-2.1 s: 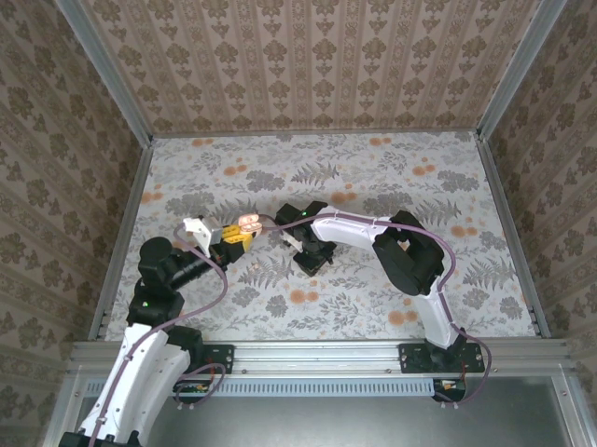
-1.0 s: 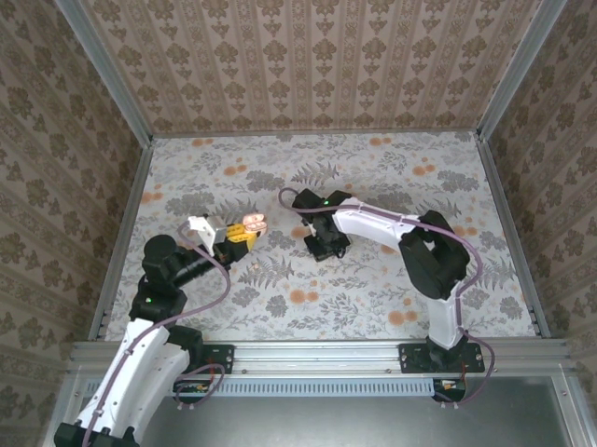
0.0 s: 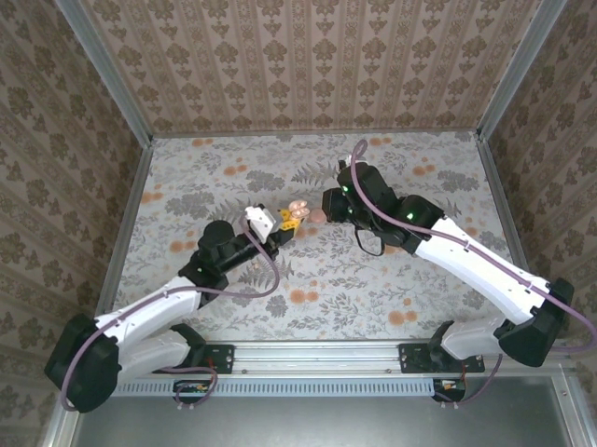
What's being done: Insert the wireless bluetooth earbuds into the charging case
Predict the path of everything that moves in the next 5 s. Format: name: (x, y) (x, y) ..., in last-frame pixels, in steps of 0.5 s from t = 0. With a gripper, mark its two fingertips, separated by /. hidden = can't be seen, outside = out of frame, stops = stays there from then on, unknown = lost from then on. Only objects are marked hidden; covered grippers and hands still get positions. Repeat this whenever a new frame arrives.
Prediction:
pink earbud charging case: (298, 210) (303, 205) (305, 203) hidden hidden (307, 202) (306, 201) stops
robot's left gripper: (295, 217)/(297, 220) (303, 209)/(305, 212) (304, 209)/(306, 212) (304, 209)/(306, 211) stops
robot's right gripper: (327, 199)/(332, 199) (314, 199)/(319, 199) (307, 198)/(313, 198) (304, 200)/(310, 199) stops

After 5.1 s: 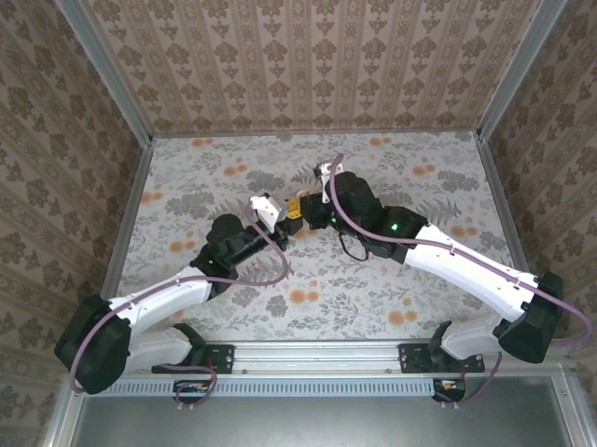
pink earbud charging case: (305, 197) (306, 196) (309, 194) (310, 195) (311, 196) (312, 197) (313, 201) (314, 207) (311, 208) (303, 209) (268, 204)
pink earbud: hidden hidden hidden hidden hidden hidden hidden (317, 204) (314, 206) (307, 211) hidden
robot's left gripper: (303, 205)/(306, 208) (304, 203)/(306, 205) (306, 202)/(308, 205) (307, 204)/(309, 206) (308, 205)/(310, 208) (308, 206)/(310, 208) (308, 208)/(310, 211) (312, 214)/(314, 218) (308, 216)/(310, 219) (306, 212)/(307, 216) (264, 199)/(267, 201)
robot's right gripper: (303, 201)/(308, 200) (303, 198)/(308, 196) (304, 196)/(310, 194) (306, 197)/(311, 195) (309, 198)/(315, 197) (309, 200)/(314, 198) (318, 195)/(324, 193) (323, 199)/(327, 197) (319, 203)/(323, 200) (309, 209)/(313, 207) (315, 214)/(321, 212)

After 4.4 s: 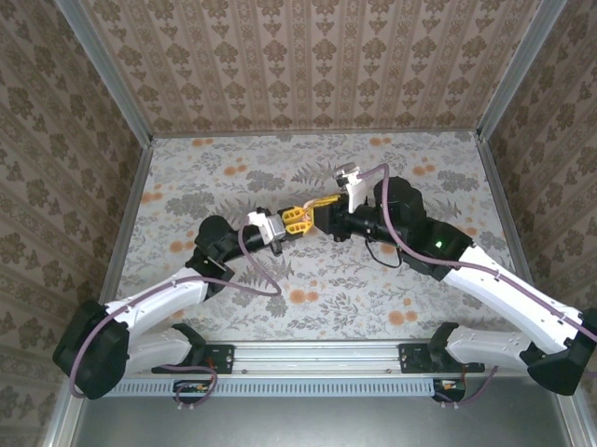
pink earbud charging case: (311, 210) (275, 205) (246, 202) (242, 207) (240, 208) (238, 210) (226, 210) (209, 210) stops
pink earbud: (307, 211) hidden hidden hidden (298, 264) stops
robot's left gripper: (309, 216)/(310, 219) (278, 200)/(280, 202) (244, 211)/(247, 212) (241, 215)/(244, 216) (239, 216)/(241, 217) (238, 217)/(241, 219) (224, 216)/(227, 217) (210, 220)/(213, 221) stops
robot's right gripper: (310, 208)/(314, 205) (319, 204)/(324, 203) (310, 259)/(316, 258) (309, 261)/(322, 259) (302, 258)/(312, 257) (297, 260)/(305, 260) (264, 255)/(273, 255) (255, 264)/(264, 263) stops

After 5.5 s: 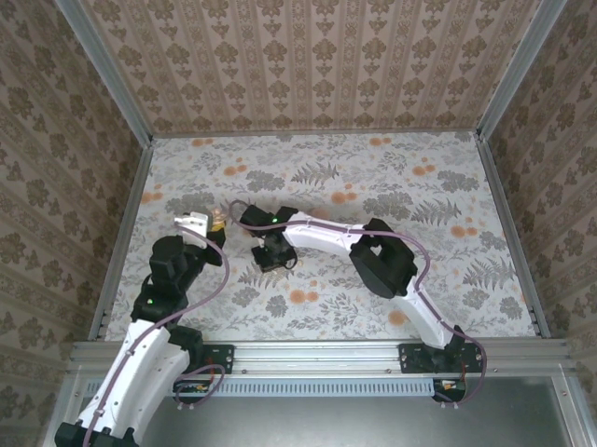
pink earbud charging case: (218, 213) (248, 213) (263, 220) (266, 219) (268, 219) stops
pink earbud: hidden hidden hidden (290, 213) (287, 214) (281, 215) stops
robot's left gripper: (216, 223)/(220, 224) (245, 221)/(247, 223) (258, 227)/(260, 230) (263, 227)/(264, 230) (264, 225)/(266, 228) stops
robot's right gripper: (268, 267)/(272, 266) (290, 248)/(293, 247) (304, 222)/(306, 221) (301, 207)/(304, 205) (283, 215)/(286, 212) (280, 218)/(282, 215) (280, 212)/(282, 209) (278, 211)/(281, 209) (277, 211)/(280, 209) stops

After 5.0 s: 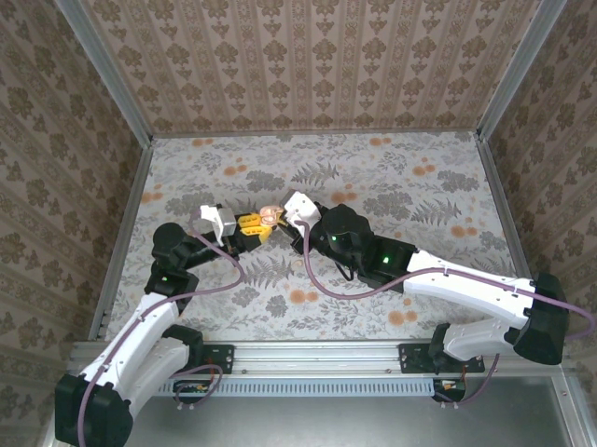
pink earbud charging case: (271, 215) (271, 216) (272, 216) (273, 215) (273, 215) (281, 224) (289, 234) (286, 228) (280, 218) (276, 210) (275, 211)
pink earbud: (277, 214) (279, 215) (279, 215) (288, 238) (312, 292) stops
robot's left gripper: (267, 222)/(268, 225) (267, 222)/(269, 226) (268, 222)/(269, 225) (268, 221)/(270, 224) (270, 222)/(271, 225) (274, 228)/(275, 232) (282, 235)/(283, 239) (279, 228)/(281, 232) (273, 221)/(274, 224) (270, 213)/(271, 216) (271, 218)/(273, 221)
robot's right gripper: (278, 216)/(281, 213) (281, 217)/(282, 215) (282, 219)/(284, 217) (274, 236)/(275, 234) (277, 249)/(278, 247) (316, 206)/(322, 202) (314, 203)/(320, 201) (299, 228)/(308, 225) (293, 221)/(305, 216) (281, 230)/(293, 219) (280, 206)/(291, 199)

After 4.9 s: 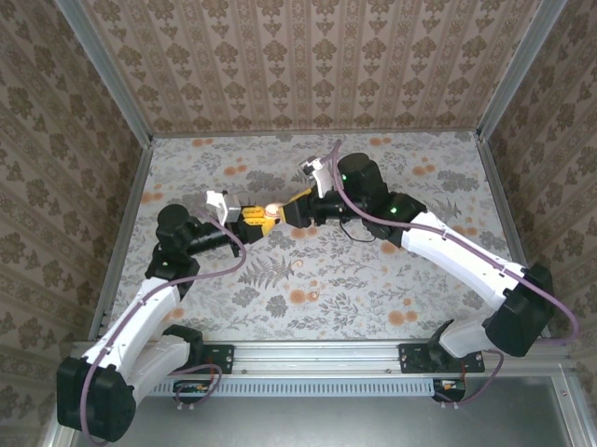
pink earbud charging case: (275, 210) (276, 211) (262, 207) (253, 210) (252, 213) (252, 214) (252, 214) (253, 216) (254, 217) stops
robot's left gripper: (271, 216)/(272, 219) (271, 218)/(273, 221) (258, 214)/(260, 216) (250, 218)/(252, 220) (250, 220)/(252, 222) (249, 221)/(251, 223) (249, 221)/(251, 223) (249, 221)/(251, 223) (250, 223)/(252, 224) (253, 227)/(255, 228) (253, 228)/(255, 229)
robot's right gripper: (280, 210)/(291, 202) (284, 201)/(295, 197) (302, 212)/(314, 210) (301, 257)/(313, 254) (309, 293)/(320, 283) (313, 301)/(322, 290) (314, 300)/(320, 291) (310, 294)/(313, 289) (308, 274)/(310, 273) (312, 281)/(320, 279) (310, 289)/(319, 290)

